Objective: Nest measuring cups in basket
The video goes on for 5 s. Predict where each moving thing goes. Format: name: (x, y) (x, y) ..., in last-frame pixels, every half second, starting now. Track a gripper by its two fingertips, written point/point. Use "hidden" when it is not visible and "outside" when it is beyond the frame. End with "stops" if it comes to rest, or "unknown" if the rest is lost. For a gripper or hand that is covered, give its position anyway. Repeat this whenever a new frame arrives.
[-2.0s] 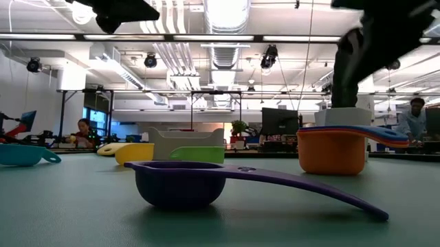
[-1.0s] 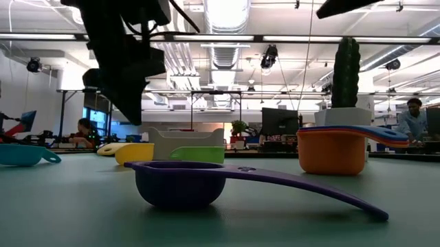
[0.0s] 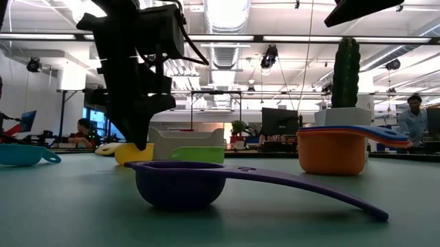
yellow measuring cup: (131, 153) (150, 136) (206, 89) (265, 69) (300, 79) (316, 97) (322, 122) (327, 137) stops
robot's left gripper: (137, 151)/(141, 152) (149, 143)/(149, 143) (215, 72)/(215, 72) (276, 56)/(276, 56) (311, 50)/(311, 50) (329, 78)/(329, 78) (334, 90)/(344, 89) (289, 75)/(293, 78) (266, 107)/(268, 112) (265, 104)/(267, 108) (276, 123)/(280, 127)
robot's right gripper: (331, 21)/(331, 21) (331, 19)/(331, 19) (341, 7)/(341, 7) (347, 10)/(347, 10) (347, 12)/(347, 12) (350, 10)/(350, 10) (350, 11)/(350, 11) (351, 14)/(351, 14) (352, 16)/(352, 16) stops

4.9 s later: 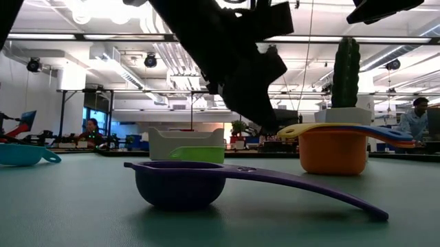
yellow measuring cup: (327, 137) (327, 137) (328, 137) (330, 137) (332, 137) (334, 137) (335, 137) (335, 137) (337, 135) stops
robot's left gripper: (272, 123)/(276, 127) (279, 133)/(282, 136) (317, 116)/(317, 116) (288, 118)/(288, 118) (305, 133)/(305, 133) (321, 122)/(321, 122) (299, 128)/(299, 128) (318, 140)/(318, 140) (345, 120)/(345, 120) (313, 121)/(313, 121) (286, 129)/(286, 129)
robot's right gripper: (352, 17)/(352, 18) (352, 18)/(352, 18) (352, 19)/(352, 19) (393, 88)/(393, 88) (399, 136)/(399, 136) (375, 134)/(375, 134) (376, 137)/(376, 137) (376, 137)/(376, 137) (374, 135)/(374, 135) (377, 139)/(377, 139) (371, 136)/(371, 136)

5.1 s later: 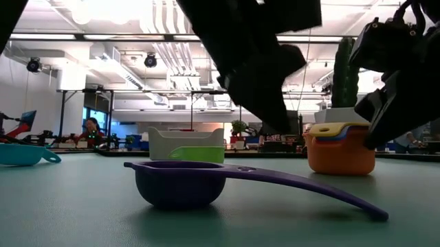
robot's left gripper: (288, 132)/(288, 132) (311, 138)/(311, 138) (311, 138)/(311, 138) (257, 91)/(257, 91) (183, 76)/(183, 76) (173, 87)/(173, 87) (166, 98)/(164, 99) (196, 95)/(190, 98) (208, 121)/(202, 126) (201, 151)/(197, 158) (201, 152)/(201, 153)
robot's right gripper: (368, 139)/(368, 139) (345, 126)/(345, 126) (364, 135)/(364, 135) (395, 98)/(395, 98) (360, 35)/(360, 35) (340, 21)/(340, 21) outside outside outside outside outside

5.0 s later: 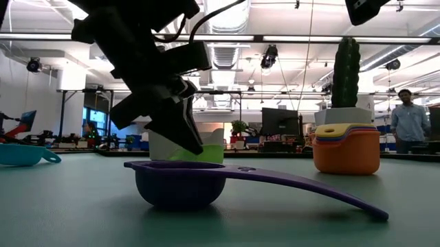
green measuring cup: (200, 154) (240, 99) (290, 69) (301, 85) (317, 94) (331, 105) (338, 117) (338, 128) (337, 132) stops
robot's left gripper: (201, 152)/(201, 153) (249, 91)/(249, 91) (307, 42)/(307, 42) (324, 66)/(324, 66) (340, 75)/(342, 75) (349, 76)/(351, 75) (357, 95)/(360, 95) (351, 96)/(372, 91) (314, 69)/(317, 73) (282, 130)/(282, 130) (287, 132)/(287, 132)
robot's right gripper: outside outside outside outside outside outside outside outside outside stops

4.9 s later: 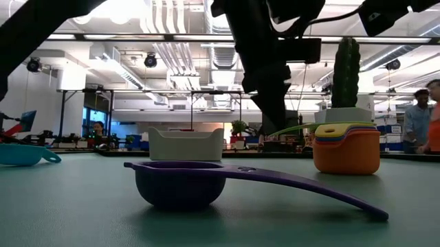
robot's left gripper: (286, 132)/(286, 132) (294, 127)/(294, 127) (297, 115)/(297, 115) (292, 136)/(292, 136) (305, 128)/(305, 128) (314, 122)/(314, 122) (320, 120)/(320, 120) (313, 120)/(313, 120) (315, 119)/(315, 119) (306, 130)/(306, 130) (313, 127)/(313, 127)

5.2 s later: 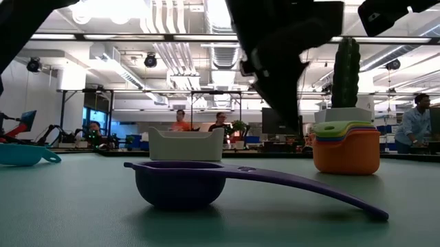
teal measuring cup: (23, 154) (23, 154) (23, 154) (23, 154) (23, 154) (23, 154) (91, 122) (175, 82) (251, 59) (308, 50) (339, 51)
robot's left gripper: (297, 128)/(297, 128) (225, 109)/(225, 109) (129, 120)/(129, 120) (43, 145)/(43, 145) (38, 144)/(48, 147) (32, 150)/(45, 155) (32, 157)/(33, 157) (166, 82)/(166, 82) (247, 65)/(247, 65) (306, 39)/(306, 39) (330, 67)/(330, 67)
robot's right gripper: (368, 2)/(368, 2) (369, 3)/(369, 3) (369, 3)/(369, 3) (368, 3)/(368, 3) (368, 3)/(368, 3) (368, 5)/(368, 5) (358, 4)/(358, 4) outside outside outside outside

